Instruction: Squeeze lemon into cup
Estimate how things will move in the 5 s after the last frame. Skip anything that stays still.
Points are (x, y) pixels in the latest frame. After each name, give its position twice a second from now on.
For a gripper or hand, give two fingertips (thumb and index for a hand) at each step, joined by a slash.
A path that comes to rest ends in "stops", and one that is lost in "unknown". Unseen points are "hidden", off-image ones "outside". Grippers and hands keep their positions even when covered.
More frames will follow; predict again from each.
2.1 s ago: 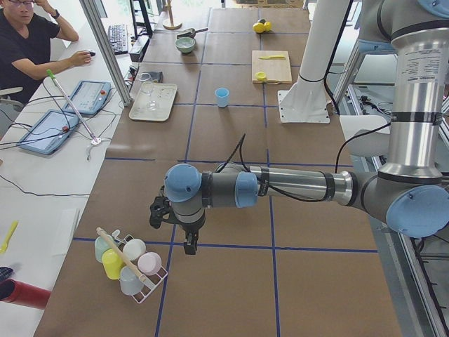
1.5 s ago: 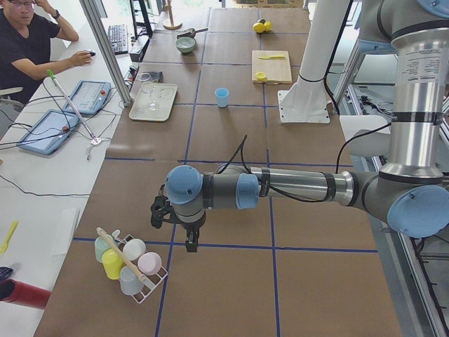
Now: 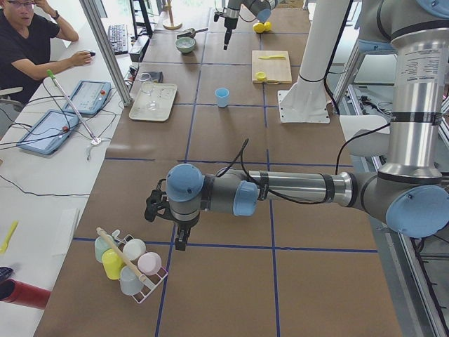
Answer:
hand on the left: (34, 5)/(30, 1) (34, 7)/(30, 3) (33, 10)/(29, 5) (32, 11)/(27, 5) (30, 10)/(25, 4) (28, 10)/(22, 3) (27, 9)/(21, 3) (27, 10)/(21, 3) (28, 10)/(23, 4) (31, 11)/(26, 5) (89, 28)/(92, 24)
robot's right gripper: (224, 50)/(225, 44) (242, 65)/(243, 59) (253, 74)/(253, 66) (259, 78)/(258, 70) (262, 80)/(260, 72) stops

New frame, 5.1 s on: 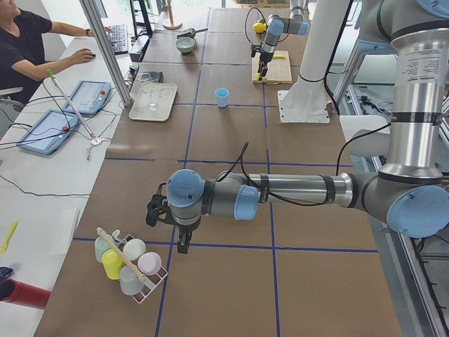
yellow lemon slice: (260, 75) (260, 75) (260, 75) (259, 74) (258, 73) (255, 71) (253, 69) (243, 72) (229, 77) (224, 83) hidden
hand on the left: (107, 34)/(112, 30) (111, 33)/(119, 30) (114, 32)/(123, 30) (114, 32)/(122, 30) (114, 32)/(122, 30) (113, 32)/(121, 30) (113, 32)/(121, 30) (107, 38)/(114, 36) (97, 47)/(102, 47) stops
robot's right gripper: (260, 81)/(259, 76) (259, 81)/(258, 75) (258, 79)/(257, 74) (257, 78)/(256, 73) (257, 73)/(257, 71) (257, 71)/(257, 68) (254, 69)/(254, 66) (245, 70)/(245, 68) (228, 78)/(229, 75) (222, 85)/(224, 81) (220, 91)/(221, 87)

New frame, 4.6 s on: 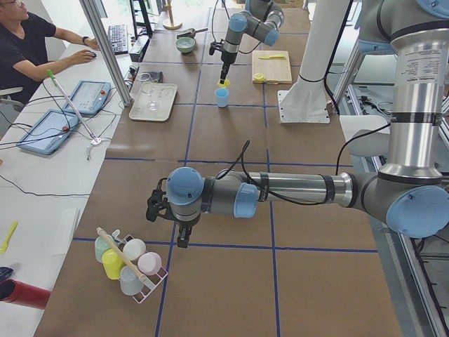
robot's left gripper: (185, 240)/(191, 214) (185, 240)/(191, 214) (185, 240)/(190, 213) (184, 239)/(190, 213) (179, 226)/(185, 201) (179, 198)/(186, 176) (185, 182)/(191, 162) (197, 191)/(203, 173) (198, 201)/(204, 184) (202, 200)/(206, 182) (205, 204)/(210, 187)
robot's right gripper: (222, 86)/(223, 82) (220, 92)/(221, 87) (220, 92)/(221, 87) (221, 93)/(223, 85) (218, 86)/(221, 77) (210, 63)/(212, 54) (206, 40)/(205, 32) (208, 26)/(206, 19) stops

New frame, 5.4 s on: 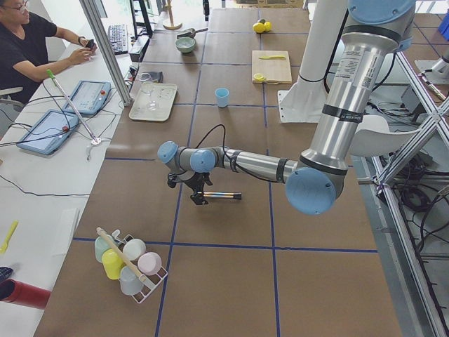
steel muddler with black tip: (217, 195) (217, 195) (217, 195) (214, 189) (208, 177) (201, 165) (198, 142) (199, 106) (199, 70) (207, 69) (214, 68)
robot's left gripper: (206, 204)/(211, 186) (208, 204)/(211, 187) (210, 201)/(212, 191) (210, 201)/(212, 191) (211, 197)/(212, 192) (202, 179)/(203, 174) (180, 129)/(183, 125) (183, 82)/(186, 78) (193, 65)/(197, 62) (202, 57)/(205, 53) (211, 65)/(213, 61)
robot's right gripper: (207, 23)/(206, 16) (208, 23)/(206, 16) (207, 22)/(206, 15) (207, 21)/(206, 15) (207, 22)/(206, 15) (207, 21)/(206, 15) (208, 22)/(207, 16) (208, 21)/(207, 16) (209, 21)/(207, 16) (209, 18)/(209, 13) (211, 11)/(211, 5)

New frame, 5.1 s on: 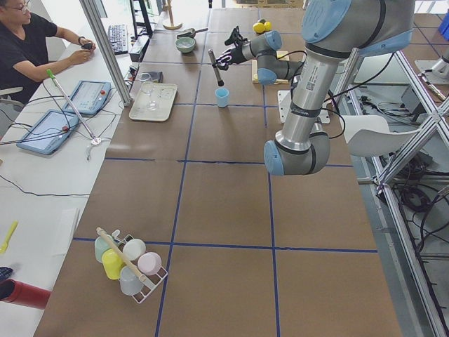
steel muddler with black tip: (216, 68) (217, 76) (217, 79) (218, 82) (218, 79) (217, 72) (215, 70) (212, 94) (208, 117) (213, 139) (219, 161)
robot's left gripper: (213, 68)/(214, 64) (213, 74)/(215, 71) (213, 77)/(215, 73) (215, 81)/(216, 77) (216, 81)/(218, 78) (216, 72)/(218, 68) (211, 66)/(214, 62) (204, 92)/(207, 88) (202, 121)/(204, 117) (212, 146)/(214, 141) (216, 168)/(218, 164)

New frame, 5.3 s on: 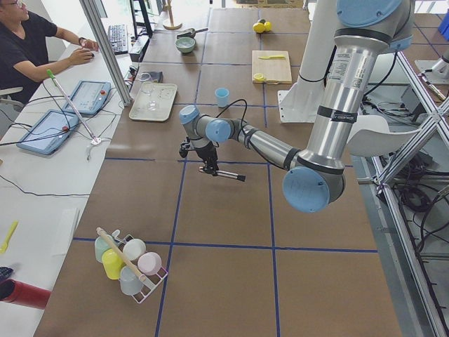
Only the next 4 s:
steel muddler with black tip: (222, 173) (219, 179) (217, 183) (217, 183) (217, 183) hidden hidden hidden hidden
robot's left gripper: (215, 175)/(217, 170) (213, 183)/(214, 179) (209, 189)/(210, 180) (189, 180)/(191, 164) (167, 178)/(174, 160) (163, 214)/(175, 193) (176, 241)/(186, 217) (182, 242)/(191, 218) (184, 239)/(192, 215)
robot's right gripper: (212, 6)/(211, 0) (209, 4)/outside (209, 4)/outside (209, 4)/outside (212, 6)/(211, 0) (218, 7)/(218, 1) stops

